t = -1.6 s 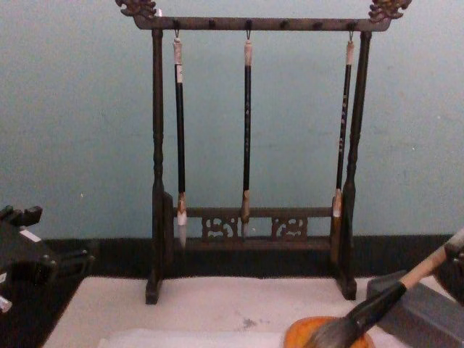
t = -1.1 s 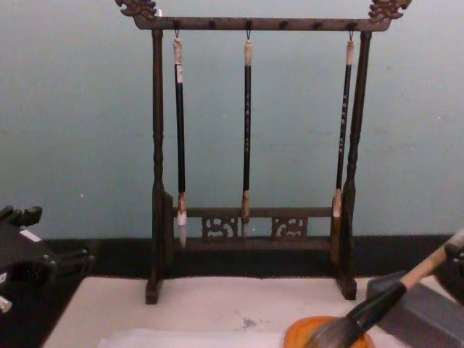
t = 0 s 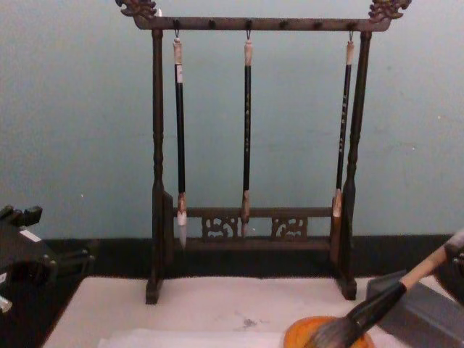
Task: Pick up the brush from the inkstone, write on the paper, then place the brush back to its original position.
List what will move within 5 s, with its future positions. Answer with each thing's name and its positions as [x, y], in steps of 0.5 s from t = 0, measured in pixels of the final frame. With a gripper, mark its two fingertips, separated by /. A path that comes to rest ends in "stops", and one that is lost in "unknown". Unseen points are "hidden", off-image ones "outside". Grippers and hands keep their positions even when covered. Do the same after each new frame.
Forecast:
right gripper: [463, 214]/[449, 251] [463, 214]/[449, 251] [463, 214]/[449, 251] outside outside [447, 221]/[463, 258] [428, 219]/[463, 254] [423, 217]/[463, 252] [423, 218]/[463, 253] [429, 228]/[456, 252] [431, 233]/[448, 247]

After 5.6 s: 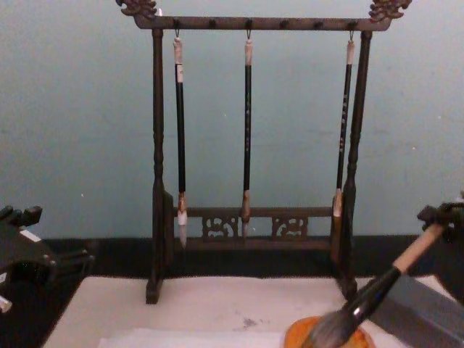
large calligraphy brush with wood and black handle: [378, 287] [365, 265] [352, 242] [334, 254] [324, 254] [327, 262] [332, 274] [338, 286] [322, 280] [296, 292] [301, 299]
right gripper: [423, 214]/[434, 224] [390, 173]/[398, 180] [357, 132]/[362, 136] [322, 140]/[313, 146] [306, 140]/[295, 148] [307, 149]/[296, 157] [312, 162]/[300, 170] [316, 174]/[304, 184] [301, 162]/[289, 172] [277, 167]/[264, 177] [282, 175]/[270, 185]

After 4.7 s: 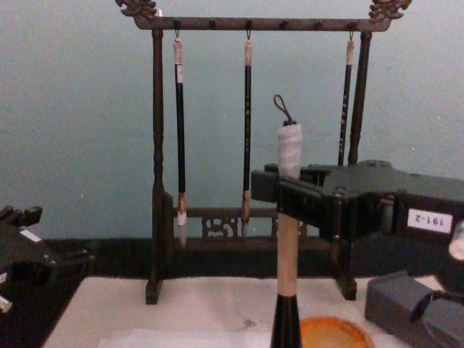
large calligraphy brush with wood and black handle: [287, 302] [310, 296] [332, 290] [331, 281] [318, 259] [316, 254] [316, 255] [321, 252] [334, 245] [352, 194] [375, 206]
right gripper: [268, 175]/[255, 186] [291, 175]/[279, 185] [315, 175]/[303, 185] [315, 165]/[302, 174] [303, 140]/[290, 149] [301, 135]/[288, 144] [301, 136]/[288, 145] [308, 134]/[295, 143] [325, 127]/[312, 135] [370, 78]/[368, 80] [416, 110]/[423, 119]

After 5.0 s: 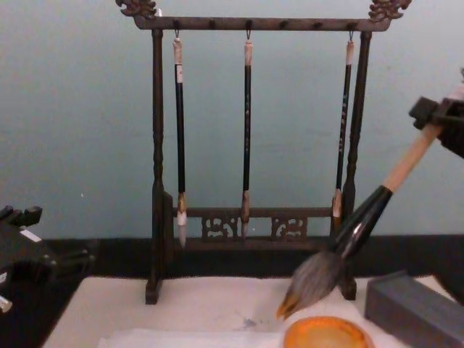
large calligraphy brush with wood and black handle: [375, 206] [393, 237] [402, 264] [395, 279] [384, 287] [379, 292] [378, 293] [379, 296] stops
right gripper: [416, 110]/[423, 119] [435, 151]/[442, 161] [446, 187]/[452, 198] [441, 210]/[447, 221] [432, 222]/[440, 232] [426, 227]/[435, 237] [425, 229]/[436, 240] [422, 222]/[452, 254] [420, 214]/[458, 248] [420, 210]/[460, 246] [448, 231]/[463, 270]

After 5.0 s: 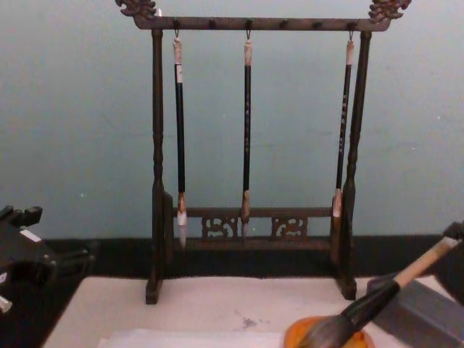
right gripper: [448, 231]/[463, 270] [463, 189]/[419, 216] [461, 243]/[399, 269] [463, 238]/[409, 270] stops

